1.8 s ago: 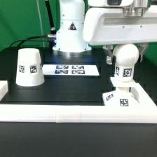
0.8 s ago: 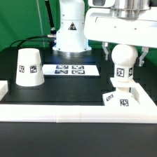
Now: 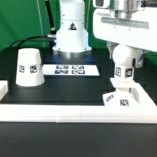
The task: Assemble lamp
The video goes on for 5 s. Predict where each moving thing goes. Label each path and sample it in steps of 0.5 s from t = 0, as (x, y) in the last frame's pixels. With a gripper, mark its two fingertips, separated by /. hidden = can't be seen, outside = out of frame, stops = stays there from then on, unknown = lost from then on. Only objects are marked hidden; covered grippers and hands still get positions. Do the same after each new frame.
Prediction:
gripper: (116, 60)/(134, 66) (111, 61)/(140, 65) (109, 61)/(139, 61) (111, 62)/(138, 59) (114, 63)/(136, 58) (116, 63)/(135, 59) (114, 61)/(139, 60) (113, 60)/(139, 62) (116, 59)/(138, 63) (118, 59)/(138, 64) (114, 60)/(142, 63)

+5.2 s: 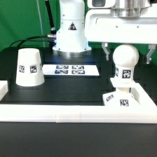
gripper: (113, 61)/(143, 62) (113, 62)/(142, 60) (115, 63)/(139, 58) (118, 64)/(136, 59) (120, 63)/(132, 59) (118, 63)/(133, 60) (113, 62)/(136, 61) (110, 61)/(136, 62) (113, 60)/(135, 64) (116, 60)/(134, 65) (117, 60)/(134, 65)

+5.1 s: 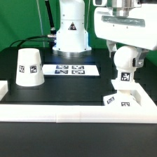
gripper: (115, 59)/(135, 65) (112, 60)/(141, 64) (110, 62)/(142, 62) (112, 64)/(140, 61) (116, 65)/(138, 60) (117, 66)/(132, 60) (117, 65)/(130, 60) (114, 64)/(135, 61) (112, 63)/(138, 62) (114, 61)/(139, 64) (117, 60)/(138, 65)

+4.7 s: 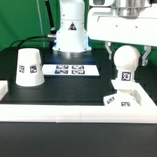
white lamp bulb: (127, 64) (124, 63) (123, 64) (122, 64) stops
white lamp base: (123, 98) (120, 97) (118, 97) stops
gripper: (115, 61)/(139, 64) (117, 60)/(136, 65) (116, 58)/(138, 63) (113, 49)/(142, 52) (110, 46)/(140, 47) (109, 49)/(139, 50) (95, 50)/(124, 51) (88, 50)/(116, 52) (58, 53)/(85, 54) (44, 53)/(71, 54) (44, 52)/(69, 52)

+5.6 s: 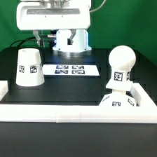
white lamp shade: (30, 68) (30, 68) (30, 68) (30, 68) (31, 67) (34, 65) (39, 61) (48, 53) (56, 47) (66, 38) (77, 26)
gripper: (42, 45)/(66, 44) (35, 47)/(59, 46) (33, 51)/(56, 50) (32, 56)/(55, 55) (38, 56)/(48, 56) (43, 56)/(44, 56) (47, 51)/(49, 51) (60, 42)/(62, 42) (72, 32)/(73, 32) (74, 31)/(75, 30) (90, 14)/(92, 14)

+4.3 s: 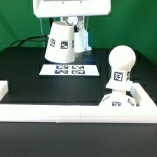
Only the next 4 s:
white lamp shade: (61, 43) (72, 31) (83, 18) (90, 14) (100, 13) (114, 19) (124, 31) (126, 46) (126, 57)
gripper: (72, 32)/(73, 32) (83, 21)/(85, 21) (96, 4)/(98, 4) (101, 3)/(103, 2) outside (130, 3)/(132, 3) (139, 15)/(141, 15) (142, 32)/(144, 32) (141, 43)/(143, 43)

